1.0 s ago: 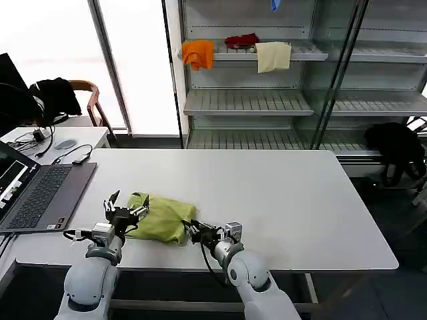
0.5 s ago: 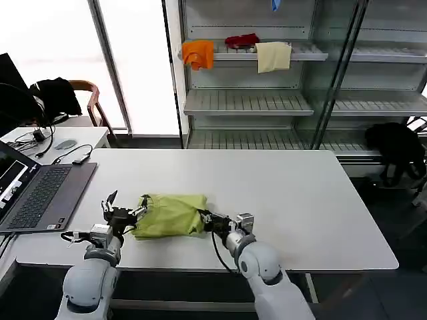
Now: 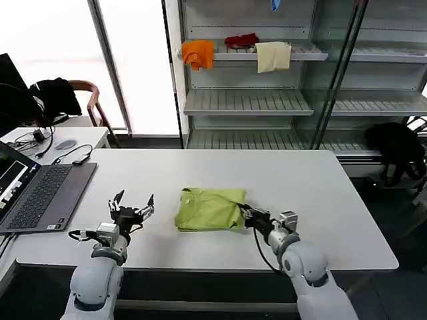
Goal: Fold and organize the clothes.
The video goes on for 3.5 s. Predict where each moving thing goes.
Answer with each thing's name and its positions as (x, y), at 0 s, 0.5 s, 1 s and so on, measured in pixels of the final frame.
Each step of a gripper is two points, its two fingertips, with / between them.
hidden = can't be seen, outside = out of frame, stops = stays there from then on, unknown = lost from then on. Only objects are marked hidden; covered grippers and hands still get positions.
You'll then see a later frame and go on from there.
green folded shirt: (210, 209) (232, 209) stops
robot's left gripper: (125, 190)/(149, 193) (128, 192)/(153, 195) (128, 195)/(152, 198) (124, 200)/(149, 203) (127, 201)/(151, 204) (124, 203)/(149, 205) (139, 209)/(162, 209) (141, 208)/(164, 209)
robot's right gripper: (233, 200)/(233, 200) (251, 201)/(271, 197) (262, 201)/(283, 196) (258, 214)/(278, 205) (267, 214)/(288, 207) (292, 211)/(317, 207) (298, 213)/(323, 210) (287, 208)/(312, 203)

